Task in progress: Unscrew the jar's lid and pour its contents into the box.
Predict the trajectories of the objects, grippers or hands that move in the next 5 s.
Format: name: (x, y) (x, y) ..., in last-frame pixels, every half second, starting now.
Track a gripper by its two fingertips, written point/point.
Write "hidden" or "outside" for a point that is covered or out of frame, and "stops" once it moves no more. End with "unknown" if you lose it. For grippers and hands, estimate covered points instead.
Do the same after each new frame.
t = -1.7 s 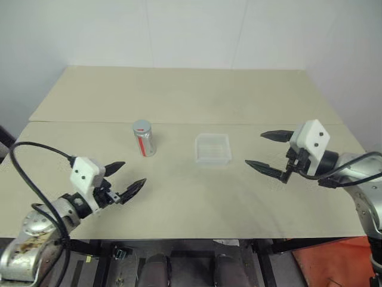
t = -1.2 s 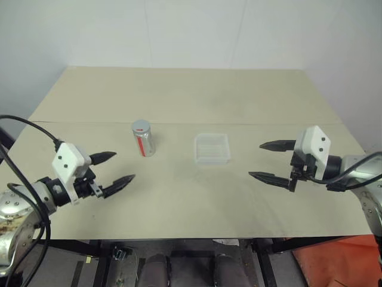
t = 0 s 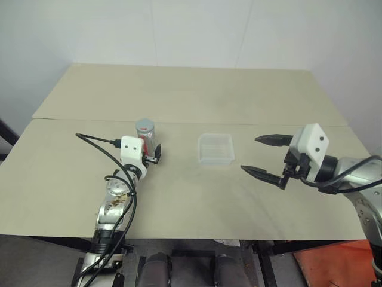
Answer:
silver jar with red stripe: (147, 139) (148, 140) (150, 141) (162, 146) (175, 149) (178, 147) (177, 149) (174, 159) (170, 170) (167, 150) (172, 143)
grey lid with red mark: (144, 126) (146, 127) (148, 128) (160, 130) (173, 131) (176, 130) (176, 131) (173, 142) (170, 153) (165, 134) (170, 128)
left gripper: (135, 143)/(161, 143) (138, 138)/(160, 139) (141, 134)/(160, 138) (161, 138)/(175, 149) (180, 141)/(188, 157) (182, 139)/(190, 155) (182, 141)/(190, 157) (180, 152)/(186, 171) (178, 164)/(182, 184) (170, 141)/(180, 156) (171, 135)/(183, 148)
right gripper: (254, 139)/(240, 166) (253, 143)/(240, 170) (249, 143)/(237, 172) (217, 122)/(204, 149) (185, 110)/(172, 133) (177, 118)/(165, 138) (173, 122)/(165, 141) (171, 130)/(172, 154) (169, 137)/(179, 167) (189, 108)/(174, 128) (183, 112)/(163, 130)

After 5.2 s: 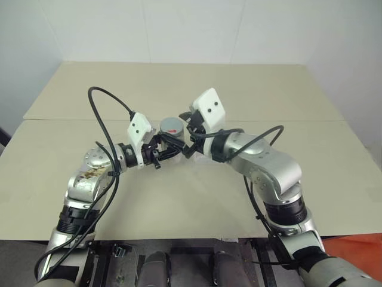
silver jar with red stripe: (173, 142) (172, 141) (172, 149) (170, 151) stops
grey lid with red mark: (171, 126) (170, 126) (170, 133) (168, 135) stops
left gripper: (171, 134)/(184, 147) (171, 133)/(183, 146) (175, 142)/(186, 156) (174, 143)/(183, 159) stops
right gripper: (178, 115)/(158, 133) (168, 118)/(155, 132) (165, 123)/(155, 142) (174, 125)/(164, 146) (182, 126)/(174, 150) (186, 115)/(172, 140) (176, 112)/(158, 137) (172, 115)/(154, 139) (179, 116)/(161, 139) (189, 116)/(172, 139) (198, 117)/(181, 138)

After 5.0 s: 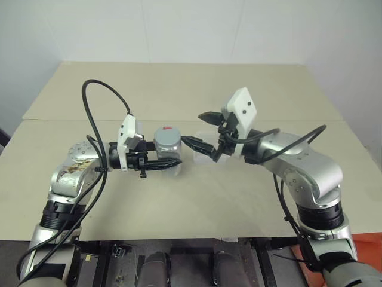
right gripper: (198, 117)/(181, 138) (188, 116)/(171, 139) (178, 116)/(161, 139) (173, 114)/(156, 138) (178, 117)/(161, 140) (183, 120)/(168, 144) (194, 120)/(178, 144) (198, 118)/(184, 143) (184, 116)/(168, 141) (174, 118)/(158, 141) (171, 120)/(156, 142)

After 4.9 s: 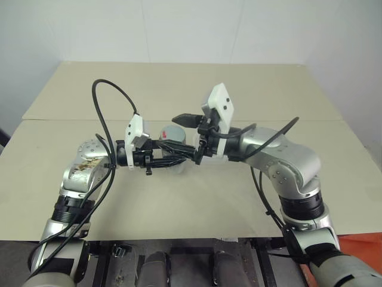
silver jar with red stripe: (174, 151) (174, 152) (173, 164) (169, 163) (165, 147) (166, 132) (165, 112) (182, 109) (200, 105) (192, 107) (164, 115)
grey lid with red mark: (173, 134) (172, 136) (177, 131) (205, 124) (245, 131) (248, 153) (251, 153) (254, 154) stops
left gripper: (178, 143)/(186, 159) (177, 145)/(186, 160) (178, 156)/(184, 173) (174, 155)/(181, 172) (169, 140)/(179, 154) (166, 126)/(179, 137) (165, 105)/(179, 115) (185, 104)/(196, 109) (205, 102)/(213, 102) (196, 104)/(206, 106) (159, 110)/(175, 118)
right gripper: (171, 120)/(156, 142) (168, 124)/(158, 141) (171, 118)/(163, 137) (201, 112)/(191, 127) (245, 121)/(230, 127) (255, 131)/(237, 138) (256, 115)/(236, 125) (254, 120)/(237, 131) (251, 125)/(237, 136) (249, 126)/(237, 139) (249, 125)/(237, 142)

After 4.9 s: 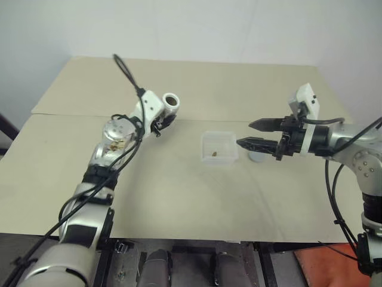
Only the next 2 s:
silver jar with red stripe: (165, 112) (162, 130) (160, 139) stops
left gripper: (161, 106)/(176, 115) (155, 124)/(172, 131) (150, 132)/(172, 139) (147, 137)/(171, 146) (135, 145)/(153, 164)
right gripper: (248, 125)/(236, 142) (250, 128)/(238, 145) (248, 129)/(237, 148) (247, 130)/(235, 148) (249, 138)/(239, 157)

